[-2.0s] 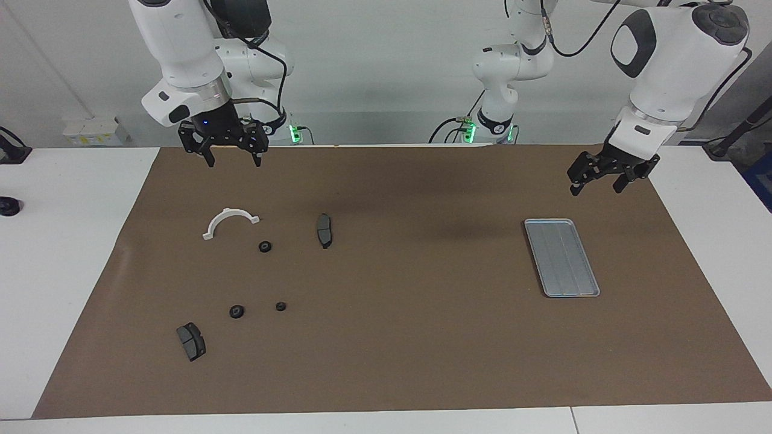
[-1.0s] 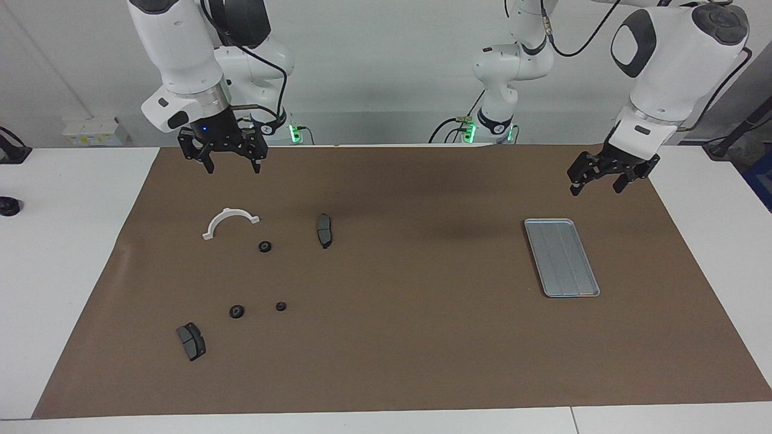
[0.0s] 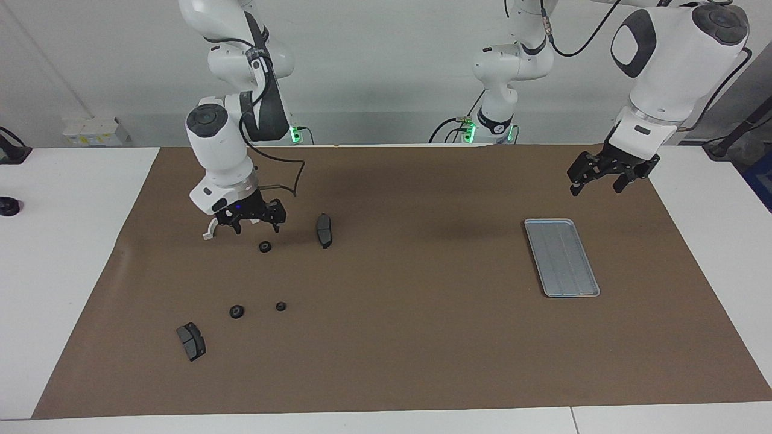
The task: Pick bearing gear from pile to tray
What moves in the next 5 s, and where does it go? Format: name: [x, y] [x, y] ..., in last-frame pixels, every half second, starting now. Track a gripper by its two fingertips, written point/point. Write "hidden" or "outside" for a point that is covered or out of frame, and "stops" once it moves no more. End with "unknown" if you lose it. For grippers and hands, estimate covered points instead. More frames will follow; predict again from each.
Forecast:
black bearing gear: [264, 246] [264, 246] [264, 246] [266, 247] [283, 247] [326, 244] [398, 241] [433, 241] stops
robot's left gripper: [577, 192]/[617, 188] [577, 192]/[617, 188] [577, 192]/[617, 188] [577, 192]/[617, 188] [577, 192]/[617, 189] [580, 192]/[620, 189] [568, 195]/[607, 191] [539, 220]/[575, 215] [529, 236]/[563, 229] [517, 246]/[551, 240] [453, 261]/[488, 255]
robot's right gripper: [240, 233]/[275, 232] [244, 249]/[276, 248] [250, 250]/[276, 249] [260, 251]/[272, 250] [269, 250]/[281, 249] [333, 245]/[345, 245] [396, 243]/[408, 245] [430, 244]/[442, 246] [431, 245]/[443, 247] [414, 242]/[447, 247] [342, 246]/[377, 251]

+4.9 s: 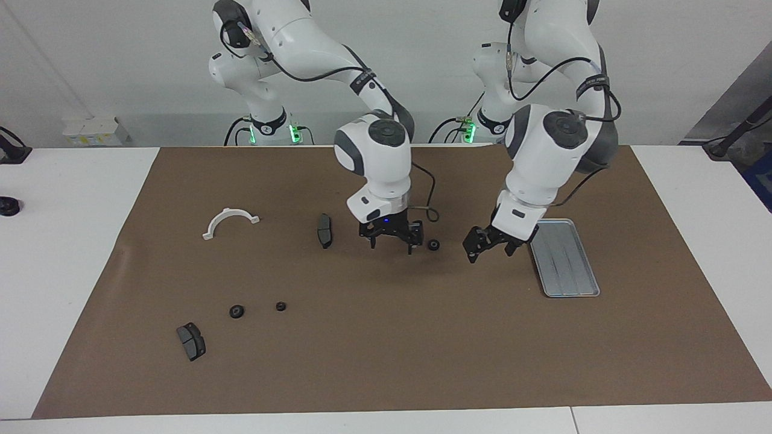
black bearing gear: [433, 245] hidden hidden [433, 245] [433, 245] [460, 244] [520, 244] [557, 243] [562, 239] stops
black bearing gear: [236, 311] [236, 311] [236, 311] [236, 311] [236, 311] [243, 307] [257, 298] [274, 290] [354, 267] [420, 247] [424, 245]
robot's left gripper: [462, 261]/[497, 255] [429, 268]/[459, 264] [422, 255]/[446, 253] [423, 249]/[443, 247] [426, 249]/[438, 247] [433, 255]/[445, 253] [517, 258]/[529, 255] [562, 243]/[574, 242] [563, 235]/[576, 236] [559, 238]/[585, 239] [527, 252]/[554, 251]
robot's right gripper: [358, 247]/[392, 252] [286, 250]/[322, 253] [228, 273]/[266, 272] [219, 303]/[255, 303] [219, 316]/[255, 316] [228, 317]/[243, 317] [227, 307]/[240, 307] [305, 286]/[318, 288] [380, 262]/[392, 264] [415, 251]/[426, 253] [420, 246]/[431, 248]

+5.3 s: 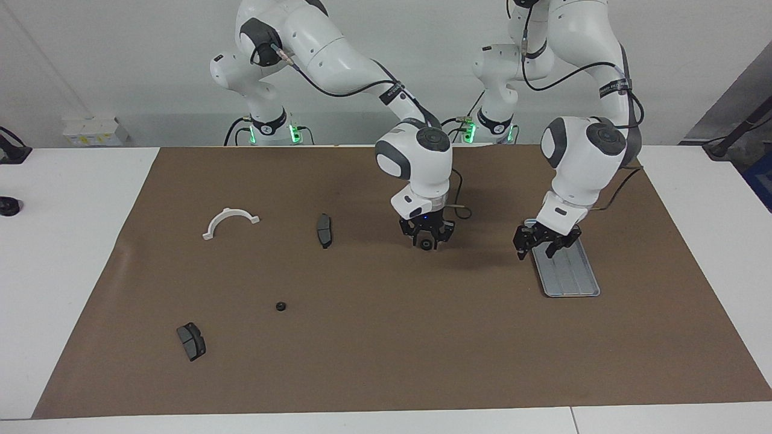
black bearing gear: [426, 244] [426, 244] [426, 244] [426, 244] [425, 243] [424, 244] [440, 253] [512, 260] [557, 250] [551, 245] [549, 246]
small black bearing gear: [281, 306] [281, 306] [281, 306] [281, 306] [281, 306] [281, 306] [281, 306] [283, 305] [301, 296] [361, 266] [406, 247]
robot's left gripper: [523, 257]/[548, 255] [493, 270]/[517, 267] [431, 266]/[454, 264] [421, 253]/[439, 252] [417, 249]/[433, 248] [416, 247]/[428, 246] [431, 255]/[442, 253] [516, 264]/[528, 262] [556, 251]/[568, 250] [545, 245]/[570, 245] [542, 251]/[573, 250]
robot's right gripper: [416, 245]/[434, 248] [399, 248]/[432, 254] [321, 257]/[357, 263] [252, 277]/[290, 278] [254, 302]/[286, 303] [262, 307]/[286, 307] [268, 308]/[287, 308] [275, 309]/[284, 310] [307, 290]/[316, 290] [387, 252]/[396, 253] [418, 241]/[427, 242]

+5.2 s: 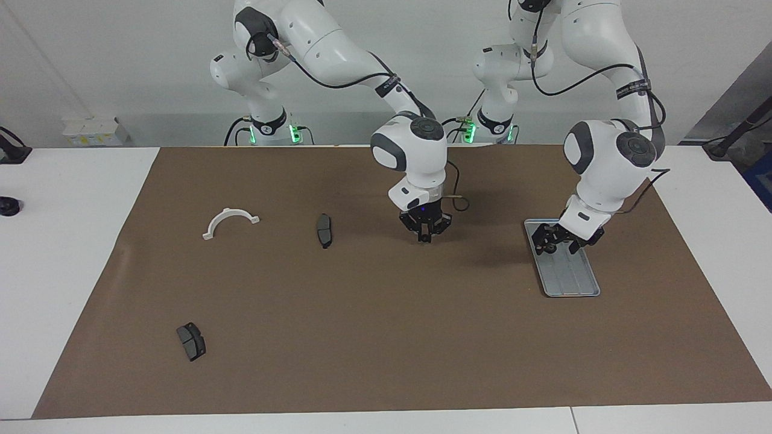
small black bearing gear: [425, 239] [427, 240] [427, 240] [427, 240] [427, 240] [432, 241] [462, 249] [494, 256] [544, 259] [568, 270] [568, 270]
robot's left gripper: [537, 254]/[568, 252] [500, 261]/[530, 257] [436, 252]/[461, 250] [418, 245]/[439, 243] [417, 243]/[435, 242] [420, 244]/[433, 243] [427, 246]/[435, 245] [498, 259]/[506, 257] [571, 258]/[580, 257] [573, 263]/[585, 262] [574, 238]/[610, 236]
robot's right gripper: [421, 240]/[430, 241] [404, 240]/[434, 245] [344, 243]/[378, 250] [260, 231]/[297, 239] [206, 204]/[248, 211] [192, 186]/[236, 190] [202, 180]/[243, 183] stops

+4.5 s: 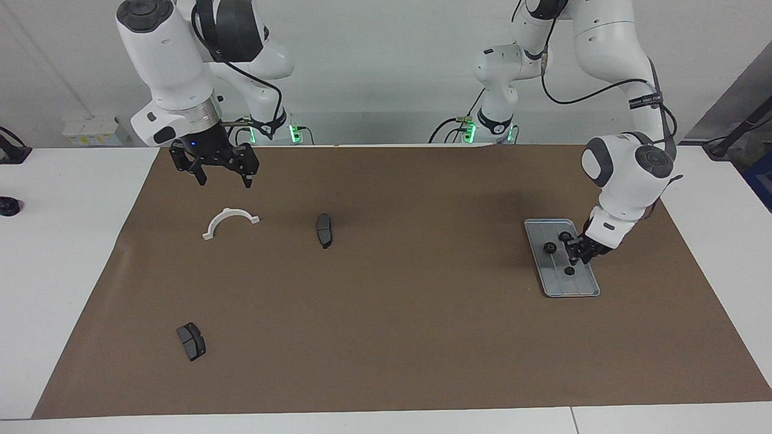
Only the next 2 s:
robot's left gripper: [573, 263]/[584, 262] [572, 242]/[608, 240] [596, 183]/[637, 180] [594, 174]/[635, 172] [594, 174]/[635, 172]

